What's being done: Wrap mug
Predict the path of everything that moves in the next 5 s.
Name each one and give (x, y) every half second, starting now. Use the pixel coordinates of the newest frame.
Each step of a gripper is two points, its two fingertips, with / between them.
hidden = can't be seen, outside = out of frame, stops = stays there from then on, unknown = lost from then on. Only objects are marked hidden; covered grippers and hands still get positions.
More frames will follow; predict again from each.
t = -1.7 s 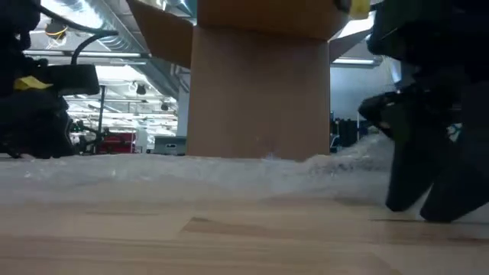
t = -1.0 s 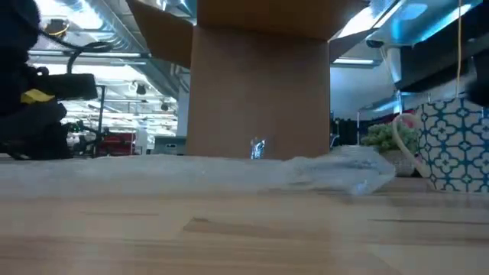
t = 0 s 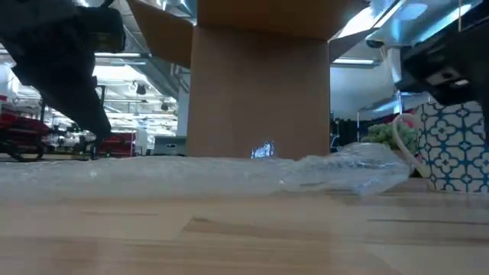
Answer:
bubble wrap sheet: (199, 175) (200, 176) (205, 178) (216, 179) (222, 179) (219, 177) (238, 186) (242, 209) (241, 216) stops
left gripper: (109, 134)/(102, 138) (107, 150)/(94, 154) (100, 160)/(82, 163) (86, 161)/(67, 164) (82, 161)/(61, 165) (91, 160)/(70, 164) (89, 160)/(68, 164) (113, 165)/(103, 167) (130, 131)/(123, 137) (141, 115)/(134, 125) (150, 105)/(143, 117)
right gripper: outside outside (362, 196)/(378, 206) (424, 204)/(436, 211) (436, 206)/(448, 214) (374, 199)/(390, 213) outside outside (413, 173)/(452, 172) (396, 187)/(438, 194) (394, 196)/(433, 208)

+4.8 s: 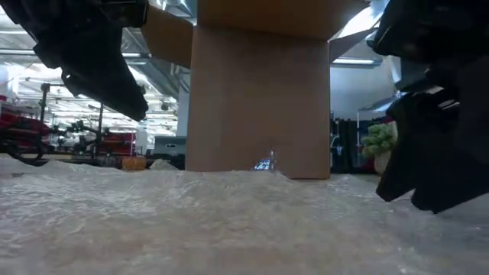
blue and white patterned mug: hidden hidden hidden (454, 144) (454, 144) (454, 144) (451, 137) (438, 101) (429, 74) (425, 58) (395, 42)
bubble wrap sheet: (241, 218) (241, 218) (241, 218) (241, 218) (241, 218) (241, 218) (241, 218) (241, 218) (254, 216) (274, 205) (279, 201)
left gripper: (147, 109)/(140, 121) (154, 98)/(147, 110) (161, 87)/(153, 100) (166, 79)/(158, 92) (167, 77)/(160, 89) (165, 78)/(158, 90) (161, 88)/(153, 99) (160, 106)/(153, 115) (231, 180)/(222, 188) (280, 118)/(269, 132) (186, 81)/(178, 91)
right gripper: (383, 199)/(428, 211) (410, 193)/(441, 203) (437, 188)/(454, 194) (454, 185)/(461, 189) outside (463, 108)/(487, 110) (458, 123)/(481, 138) (446, 89)/(460, 101) (453, 60)/(450, 71) (449, 41)/(448, 51) outside

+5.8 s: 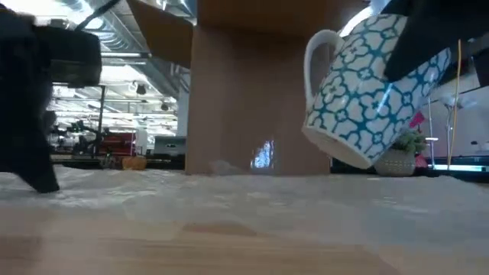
blue and white patterned mug: (371, 90) (325, 96) (322, 122) (331, 124) (327, 122) (286, 133) stops
bubble wrap sheet: (271, 202) (244, 214) stops
left gripper: (58, 188)/(46, 192) (23, 169)/(11, 175) (77, 153)/(66, 160) (76, 153)/(63, 160) (75, 153)/(62, 160) (75, 153)/(62, 160) (68, 153)/(54, 161) stops
right gripper: (384, 66)/(389, 79) (335, 70)/(338, 85) (328, 102)/(333, 120) (318, 73)/(332, 112) (307, 58)/(313, 95) (333, 82)/(290, 86) outside outside outside outside outside

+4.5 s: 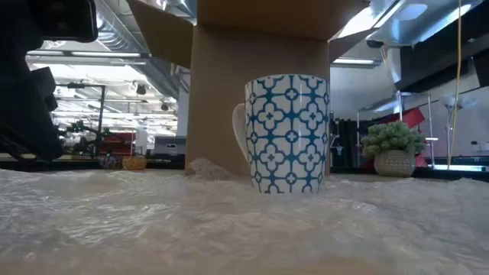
bubble wrap sheet: (244, 214) (244, 214) (244, 212) (250, 188) (255, 163) (269, 145) (292, 136) (294, 137) (294, 137) (294, 137) (287, 137)
left gripper: (63, 154)/(47, 161) (65, 153)/(50, 160) (66, 150)/(52, 158) (122, 113)/(109, 121) (178, 75)/(167, 83) (234, 61)/(222, 68) (278, 83)/(266, 88) (278, 102)/(267, 105) (278, 102)/(267, 105) (278, 102)/(267, 105) (283, 80)/(271, 84)
right gripper: outside outside outside outside outside (313, 27)/(321, 34) (285, 50)/(296, 59) (273, 40)/(297, 56) (290, 13)/(325, 32) outside (339, 23)/(351, 32)

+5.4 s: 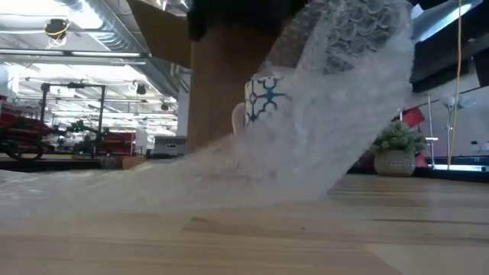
blue and white patterned mug: (286, 134) (290, 132) (290, 132) (289, 132) (291, 132) (293, 132) (296, 132) (293, 131) (288, 130) stops
bubble wrap sheet: (271, 137) (275, 137) (275, 139) (275, 139) (277, 142) (280, 147) (287, 158) (289, 162) (289, 164) (289, 168) (289, 170)
left gripper: (293, 37)/(279, 41) (287, 92)/(275, 99) (286, 102)/(274, 107) (285, 102)/(274, 107) (288, 102)/(277, 107) (291, 101)/(279, 106) (293, 98)/(282, 103) (289, 94)/(278, 99) (284, 90)/(273, 95) (281, 94)/(270, 99) (280, 98)/(269, 103)
right gripper: (298, 21)/(309, 29) (306, 32)/(318, 39) (331, 23)/(344, 31) outside outside outside outside outside (338, 48)/(351, 56) (330, 49)/(343, 57) (322, 50)/(335, 58)

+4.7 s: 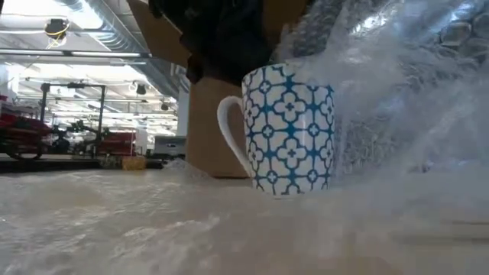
blue and white patterned mug: (285, 130) (285, 130) (286, 132) (291, 131) (289, 131) (288, 131) (289, 131) (291, 131) (290, 131) (290, 131) (302, 126)
left gripper: (280, 98)/(269, 103) (281, 93)/(269, 99) (285, 79)/(273, 85) (290, 95)/(279, 101) (290, 98)/(278, 103) (290, 99)/(278, 104) (290, 98)/(279, 103) (292, 96)/(280, 102) (291, 96)/(280, 102) (288, 92)/(277, 98) (120, 73)/(113, 78)
right gripper: (325, 50)/(338, 58) (325, 51)/(338, 59) (340, 57)/(353, 64) (344, 58)/(357, 65) (342, 49)/(355, 57) (339, 35)/(352, 42) (344, 39)/(357, 46) (342, 59)/(355, 66) (342, 59)/(355, 66) (342, 59)/(355, 66) (322, 66)/(337, 75)

